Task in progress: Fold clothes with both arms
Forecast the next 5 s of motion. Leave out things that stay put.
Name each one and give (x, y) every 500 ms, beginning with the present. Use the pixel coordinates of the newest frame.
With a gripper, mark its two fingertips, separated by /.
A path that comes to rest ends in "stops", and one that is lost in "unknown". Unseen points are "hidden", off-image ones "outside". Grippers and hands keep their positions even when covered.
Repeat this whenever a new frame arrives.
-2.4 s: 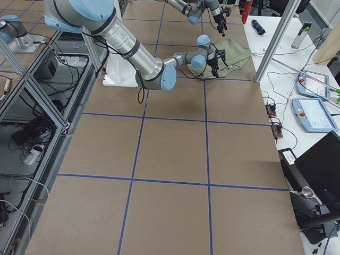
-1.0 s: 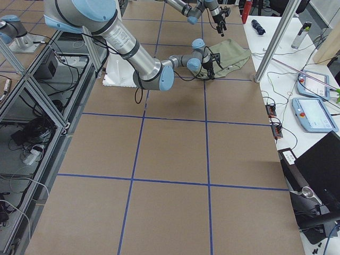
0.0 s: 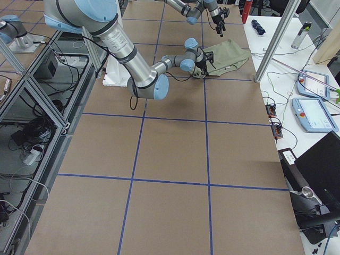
olive green shirt: (219, 59) (209, 65) (200, 70) (195, 73) stops
robot's right gripper: (207, 75)/(207, 75) (194, 78)/(194, 78) (174, 78)/(174, 78) (168, 80)/(168, 80) (180, 71)/(180, 77) (189, 70)/(190, 76) (189, 76)/(190, 81) (187, 78)/(189, 82) (188, 81)/(188, 81) (187, 85)/(187, 85) (185, 89)/(186, 92)

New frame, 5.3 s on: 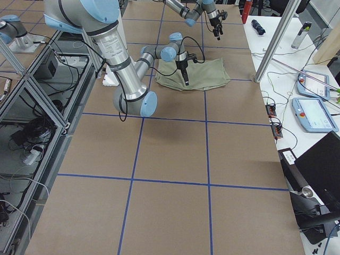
robot's right gripper: (185, 81)/(187, 86) (175, 72)/(175, 79) (168, 76)/(168, 82) (167, 82)/(168, 84) (167, 87)/(167, 87) (169, 79)/(169, 81) (172, 77)/(170, 81) (172, 80)/(171, 83) (171, 82)/(171, 83) (169, 85)/(169, 85) (169, 87)/(169, 88)

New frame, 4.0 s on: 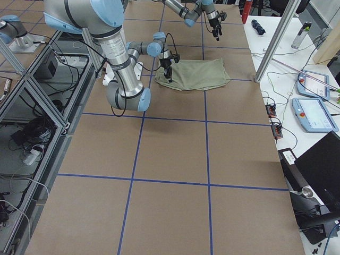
robot's right gripper: (171, 82)/(171, 83) (169, 86)/(169, 86) (169, 87)/(169, 89) (170, 81)/(170, 88) (188, 72)/(189, 79) (201, 77)/(205, 83) (202, 83)/(206, 87) (202, 85)/(206, 89) (202, 83)/(205, 87) (201, 85)/(204, 88) (203, 87)/(206, 90)

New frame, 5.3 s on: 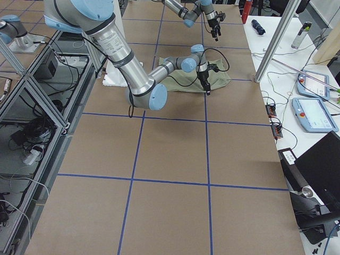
robot's right gripper: (206, 92)/(209, 95) (211, 96)/(213, 100) (213, 80)/(216, 87) (215, 78)/(219, 84) (219, 80)/(222, 86) (220, 80)/(223, 85) (223, 83)/(226, 88) (224, 83)/(226, 86) (223, 84)/(225, 87) (224, 85)/(225, 86) (229, 85)/(229, 85)

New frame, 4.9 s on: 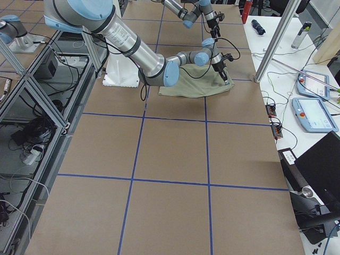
robot's left gripper: (219, 38)/(217, 43) (219, 39)/(216, 43) (219, 39)/(216, 43) (214, 38)/(212, 41) (196, 37)/(195, 39) (179, 51)/(179, 54) (168, 60)/(169, 63) (164, 62)/(165, 65) stops
robot's right gripper: (227, 85)/(227, 85) (233, 91)/(233, 91) (230, 88)/(232, 90) (215, 75)/(219, 84) (192, 75)/(191, 85) (180, 77)/(177, 88) (178, 77)/(174, 88) (177, 77)/(173, 87) (175, 77)/(171, 88) (174, 77)/(169, 86) (172, 80)/(166, 86)

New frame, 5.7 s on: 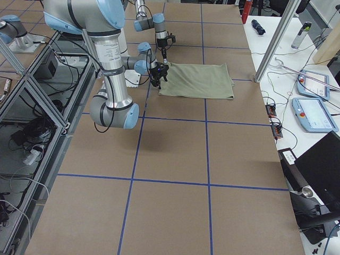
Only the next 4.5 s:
olive green shirt: (196, 81) (196, 81) (197, 81) (191, 77) (183, 73) (180, 72) (183, 73) (185, 74) (187, 75) (188, 78)
robot's left gripper: (166, 64)/(166, 64) (166, 64)/(166, 64) (166, 64)/(166, 64) (162, 51)/(162, 51) (155, 32)/(155, 32) (169, 40)/(169, 41) (183, 49)/(183, 50) (192, 51)/(192, 51) (196, 58)/(196, 58) (197, 59)/(197, 59)
robot's right gripper: (166, 82)/(161, 89) (165, 83)/(161, 89) (164, 85)/(163, 86) (164, 72)/(164, 73) (159, 57)/(158, 58) (168, 61)/(167, 61) (184, 67)/(184, 68) (194, 71)/(193, 72) (198, 77)/(198, 78) (201, 80)/(201, 81)

